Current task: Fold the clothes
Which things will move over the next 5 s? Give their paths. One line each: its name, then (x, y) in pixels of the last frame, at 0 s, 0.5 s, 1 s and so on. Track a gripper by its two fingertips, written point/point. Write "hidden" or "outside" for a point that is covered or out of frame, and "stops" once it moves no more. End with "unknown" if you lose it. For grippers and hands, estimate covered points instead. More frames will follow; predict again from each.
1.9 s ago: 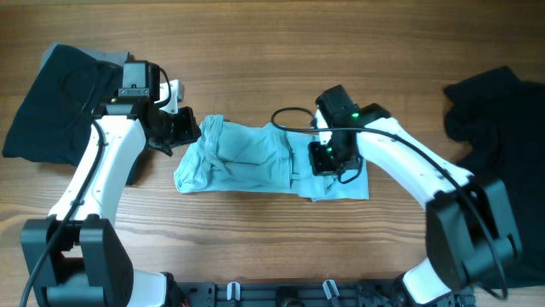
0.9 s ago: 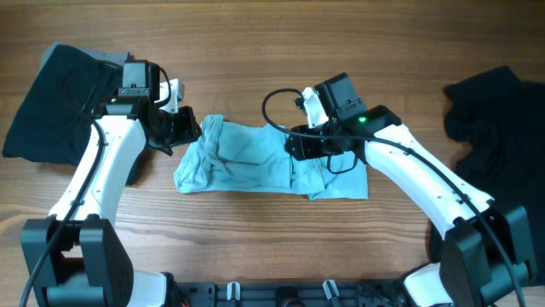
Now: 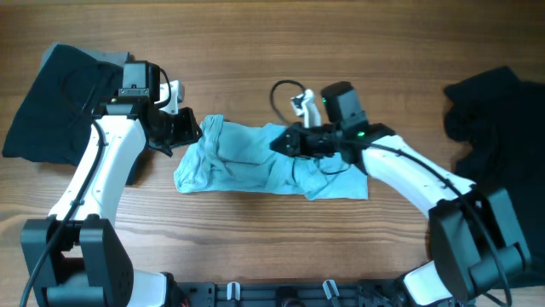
light blue shirt: (271, 162) (271, 162) (271, 162) (271, 162) (271, 162) (271, 162) (271, 162) (271, 162) (265, 161) (270, 164) (281, 168)
robot's left gripper: (188, 137)/(201, 134) (188, 136)/(201, 133) (185, 139)/(204, 134) (185, 140)/(205, 135) (184, 141)/(205, 135) (184, 141)/(205, 135) (183, 146)/(214, 140) (189, 159)/(220, 156) (200, 171)/(200, 171) (233, 130)/(233, 130) (306, 168)/(306, 168)
robot's right gripper: (273, 146)/(274, 147) (329, 180)/(332, 181) (276, 143)/(277, 143) (304, 173)/(305, 173) (280, 154)/(281, 154) (263, 157)/(263, 157) (310, 161)/(312, 162) (313, 157)/(317, 158) (314, 154)/(318, 155) (342, 145)/(346, 147) (378, 144)/(382, 147)

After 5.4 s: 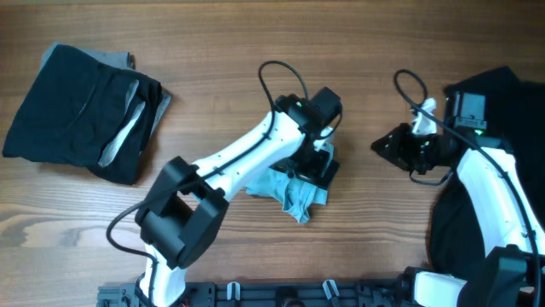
robot's left gripper: (287, 170)/(324, 185) (232, 117)/(232, 117) (225, 120)/(229, 120) (225, 122)/(229, 122) (226, 121)/(229, 121) (223, 120)/(232, 119) (223, 118)/(234, 118) (223, 118)/(234, 118) (220, 119)/(236, 118) stops
robot's right gripper: (369, 148)/(375, 152) (314, 160)/(326, 160) (324, 162)/(326, 162) (328, 146)/(329, 146) (362, 165)/(363, 165) (311, 140)/(317, 140) (344, 135)/(350, 137) (324, 147)/(326, 147) (352, 144)/(366, 147) (318, 203)/(339, 202) (316, 219)/(331, 221)

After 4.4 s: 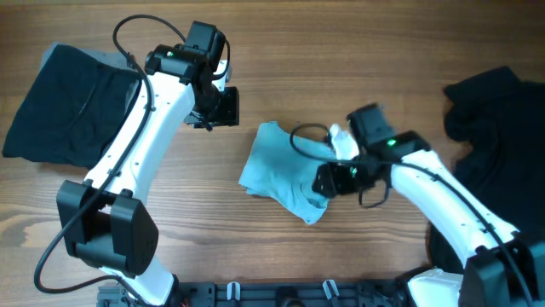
light blue shirt: (291, 171) (291, 171) (292, 171) (294, 168) (298, 171) (303, 173) (306, 174) (306, 174) (306, 174) (297, 162) (286, 154)
robot's left gripper: (217, 122)/(237, 121) (218, 121)/(238, 120) (218, 120)/(238, 119) (217, 120)/(238, 119) (219, 144)/(258, 142) (268, 170)/(290, 175) (242, 147)/(263, 141) (260, 166)/(260, 166) (282, 180)/(283, 180) (274, 117)/(274, 117) (241, 149)/(276, 138)
robot's right gripper: (315, 190)/(334, 188) (316, 219)/(333, 222) (313, 214)/(314, 214) (333, 186)/(350, 185) (343, 161)/(362, 169) (344, 154)/(360, 163) (342, 156)/(358, 165) (349, 162)/(351, 162) (348, 147)/(350, 148) (344, 147)/(345, 147) (327, 168)/(327, 168)

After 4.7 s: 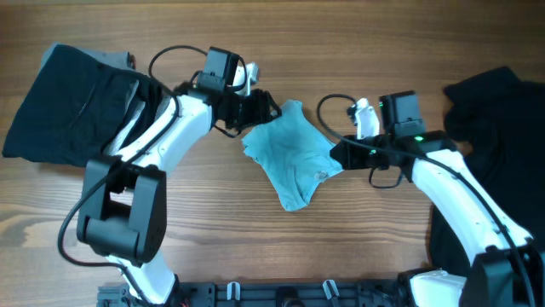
light blue shirt: (291, 153) (283, 155) (275, 156) (267, 158) (184, 136) (100, 116) (81, 112) (79, 112) stops
robot's left gripper: (262, 120)/(281, 115) (240, 164)/(272, 151) (281, 164)/(304, 148) (259, 161)/(260, 161) (95, 83)/(96, 82) (63, 142)/(79, 106) (85, 92)/(126, 88) (98, 155)/(159, 162) stops
robot's right gripper: (331, 154)/(333, 154) (326, 170)/(326, 170) (326, 170)/(326, 170) (335, 157)/(335, 157) (343, 138)/(343, 138) (343, 138)/(343, 138) (352, 123)/(353, 123) (367, 144)/(411, 131) (371, 149)/(417, 141) (376, 198)/(427, 164) (352, 181)/(396, 156)

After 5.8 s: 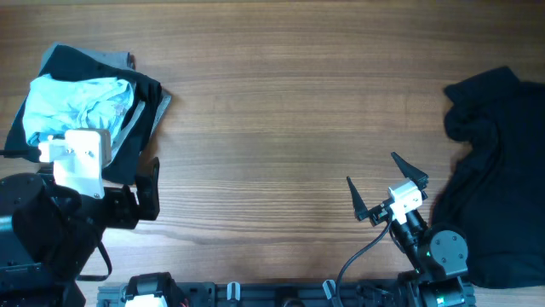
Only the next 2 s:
robot's left gripper: (95, 156)/(156, 162) (91, 158)/(153, 163) (105, 162)/(163, 166) (140, 161)/(187, 166) (144, 160)/(190, 166)

